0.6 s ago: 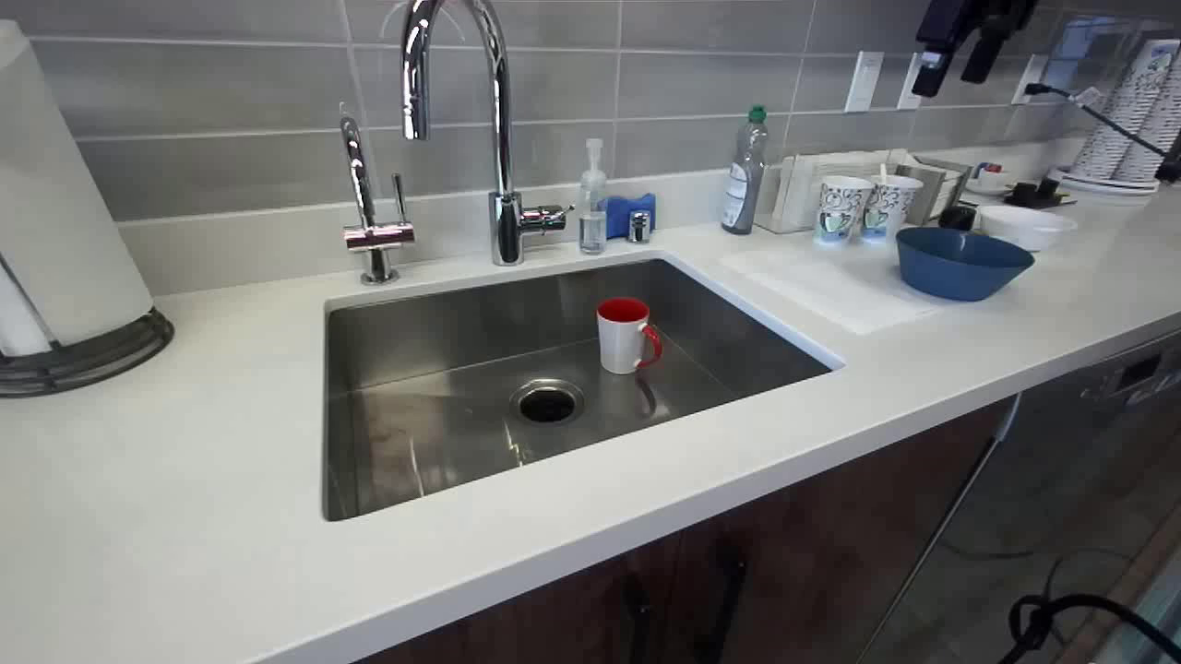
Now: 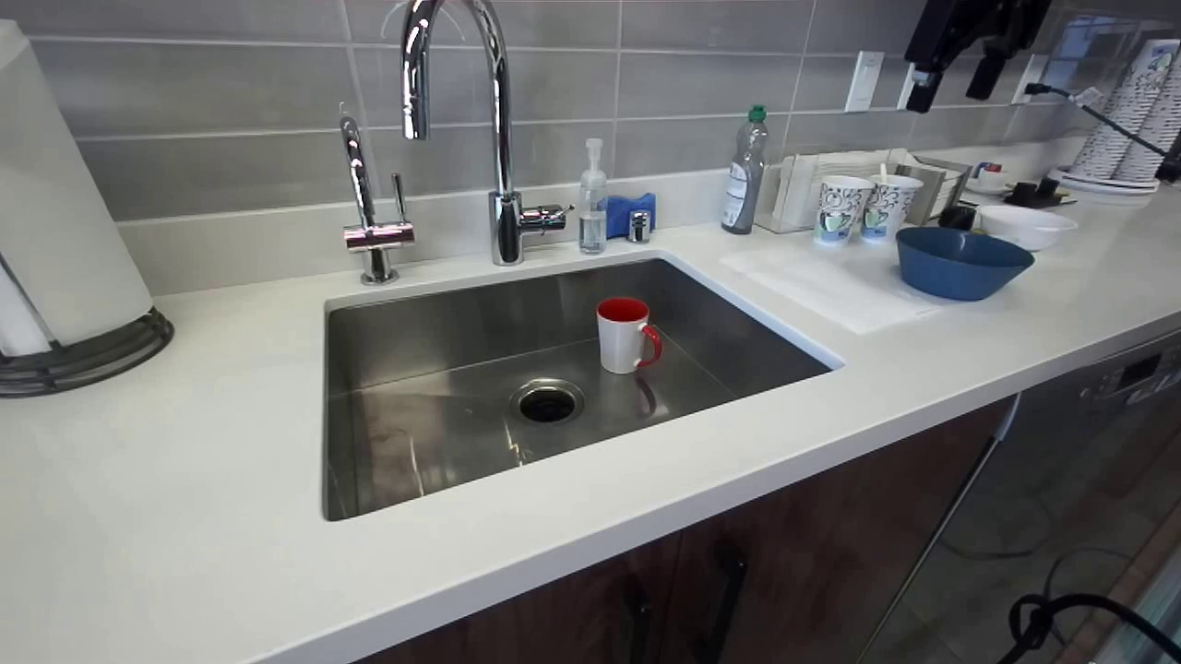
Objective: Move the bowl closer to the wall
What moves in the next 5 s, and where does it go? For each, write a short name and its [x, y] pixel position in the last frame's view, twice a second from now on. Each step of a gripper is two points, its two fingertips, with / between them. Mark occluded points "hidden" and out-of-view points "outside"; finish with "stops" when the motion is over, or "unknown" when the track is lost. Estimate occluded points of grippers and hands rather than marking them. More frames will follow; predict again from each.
blue bowl: [963, 264] [963, 264] [963, 264] [963, 264] [963, 264] [960, 254] [952, 236] [925, 200] [894, 188] [884, 191] [837, 203]
gripper: [975, 98]/[919, 110] [968, 177]/[906, 189] [966, 226]/[907, 233] [955, 259]/[903, 265] [940, 270]/[911, 277] [916, 265]/[912, 266] [915, 232]/[912, 233] [892, 196]/[890, 197] [868, 191]/[866, 193] [858, 195]/[857, 197] [785, 215]/[783, 217]

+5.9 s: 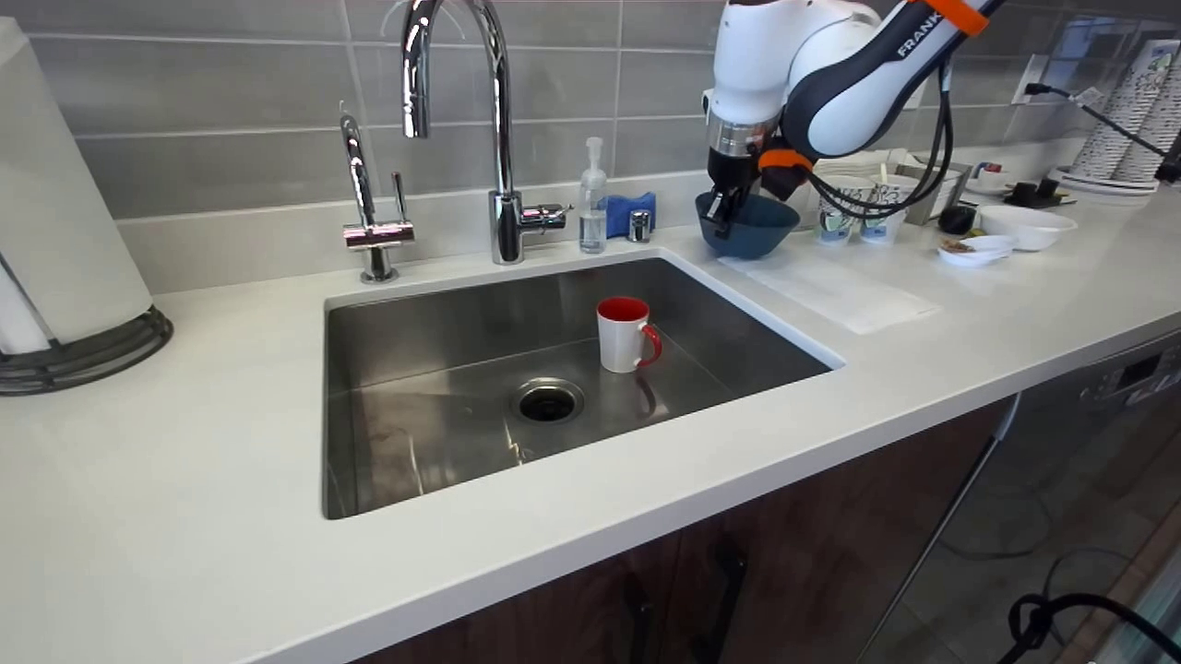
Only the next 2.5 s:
gripper: [722, 234]/[721, 236] [722, 238]/[720, 240] [722, 235]/[714, 245] [739, 196]/[710, 222] [777, 163]/[732, 190] [785, 143]/[735, 159]

